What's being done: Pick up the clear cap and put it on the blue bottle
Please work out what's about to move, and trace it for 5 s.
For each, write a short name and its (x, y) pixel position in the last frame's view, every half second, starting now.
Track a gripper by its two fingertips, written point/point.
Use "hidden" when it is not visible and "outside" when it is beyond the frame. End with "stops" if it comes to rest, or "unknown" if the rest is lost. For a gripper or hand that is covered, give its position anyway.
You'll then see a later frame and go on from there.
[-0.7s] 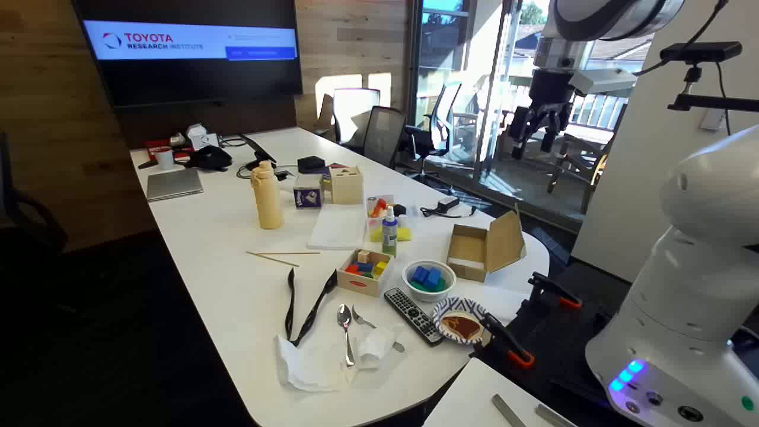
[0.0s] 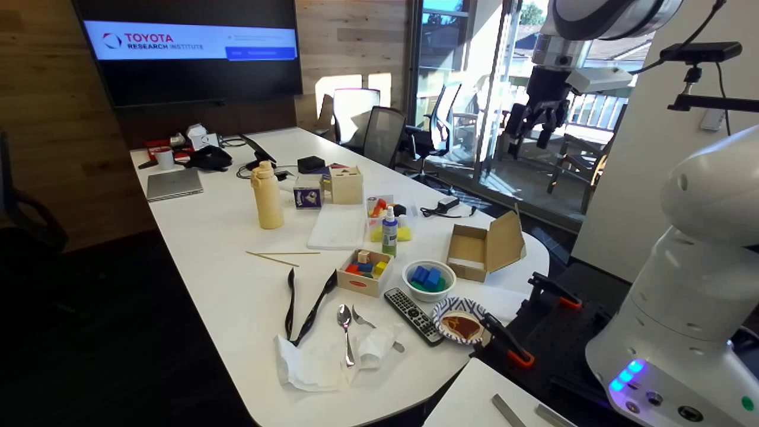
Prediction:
clear plastic cap: (404, 255) (404, 255) (404, 255) (404, 255) (404, 255) (404, 255) (404, 255) (404, 255) (403, 256) (412, 245) (407, 216)
gripper: (538, 147)/(512, 154) (471, 133)/(448, 141) (436, 167)/(415, 175) (420, 213)/(401, 220) (425, 234)/(406, 242) (417, 244)/(398, 252) (414, 246)/(394, 255) (413, 253)/(399, 259) (405, 256)/(400, 259) (413, 244)/(408, 247) (410, 204)/(405, 208)

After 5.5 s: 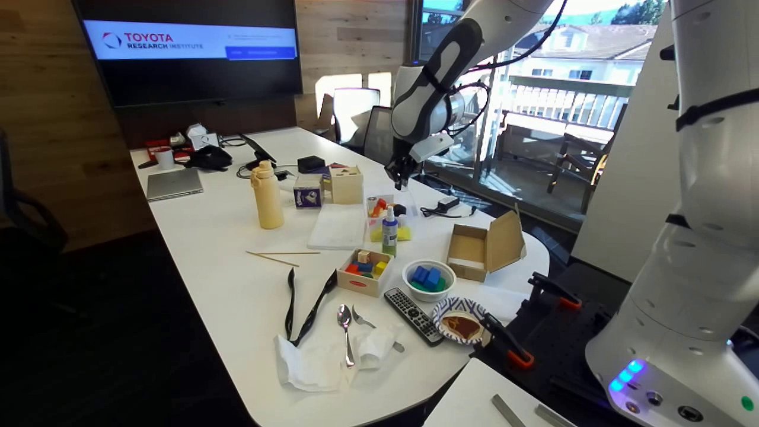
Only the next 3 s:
clear plastic cap: (402, 187) (395, 196) (390, 202) (389, 203) (392, 206) stops
gripper: (403, 185)/(398, 188) (396, 194)/(391, 197) (392, 202)/(387, 205) (390, 203)/(385, 206) (394, 207)/(389, 210) (391, 208)/(385, 211) (396, 205)/(379, 214)

